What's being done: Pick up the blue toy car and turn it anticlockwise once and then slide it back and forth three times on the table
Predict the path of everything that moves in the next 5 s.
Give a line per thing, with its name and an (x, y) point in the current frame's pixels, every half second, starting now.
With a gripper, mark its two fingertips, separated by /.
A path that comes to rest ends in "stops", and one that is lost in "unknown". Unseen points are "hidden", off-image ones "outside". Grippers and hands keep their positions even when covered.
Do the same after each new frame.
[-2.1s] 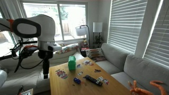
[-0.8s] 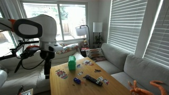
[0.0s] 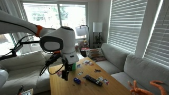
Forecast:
gripper: (66, 80)/(71, 71) (72, 82)/(76, 73) (71, 83)/(76, 74) (73, 85)/(77, 76) (75, 84)/(77, 78) (76, 83)/(77, 81) (76, 84)/(77, 81) (76, 86)/(78, 78) (76, 86)/(79, 77) (78, 87)/(80, 78) (78, 86)/(80, 81)

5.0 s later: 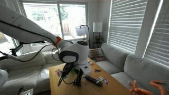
blue toy car: (77, 83) (75, 84) (75, 83) (74, 82) stops
gripper: (78, 86)/(80, 81) (78, 86)/(78, 83) (78, 83)/(76, 80) (77, 81)/(74, 79) (76, 80)/(73, 79) (76, 78)/(72, 79) (76, 78)/(72, 79) (75, 78)/(72, 79) (76, 73)/(68, 76) (75, 71)/(66, 74) (76, 69)/(67, 70)

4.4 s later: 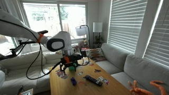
gripper: (75, 71)/(66, 74) (76, 70)/(66, 71) (77, 69)/(68, 69) (76, 71)/(69, 68) (75, 73)/(71, 67) (74, 74)/(74, 67) (75, 74)/(74, 67) (73, 73)/(75, 66) (71, 75)/(77, 68) (71, 78)/(78, 72) (70, 80)/(78, 74)

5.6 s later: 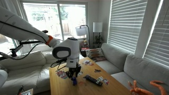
blue toy car: (74, 81) (75, 80) (72, 76) (70, 74) (73, 77) (77, 81) (77, 82) (71, 78) (71, 77) (73, 81) (74, 85)
gripper: (72, 80)/(76, 77) (73, 79)/(76, 77) (69, 75)/(72, 73) (67, 73)/(70, 71) (70, 76)/(73, 74) (74, 81)/(76, 78) (74, 83)/(76, 80) (68, 78)/(70, 76) (68, 77)/(70, 74) (69, 80)/(72, 78) (71, 86)/(74, 83)

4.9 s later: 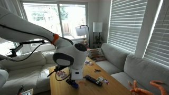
blue toy car: (74, 85) (75, 85) (76, 86) (76, 86) (76, 86) (75, 82) (73, 79) (75, 80) (78, 85) (80, 87) (80, 86)
gripper: (71, 84)/(74, 81) (73, 87)/(76, 84) (72, 86)/(76, 82) (73, 88)/(80, 80) (74, 87)/(79, 83) (74, 83)/(76, 80) (70, 79)/(73, 77) (72, 81)/(75, 79) (76, 86)/(79, 84) (79, 90)/(82, 87) (78, 87)/(81, 84)

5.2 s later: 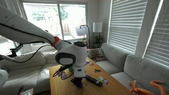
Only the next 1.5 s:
gripper: (77, 86)/(80, 83) (76, 84)/(82, 78) (66, 77)/(72, 69) (66, 74)/(70, 66)

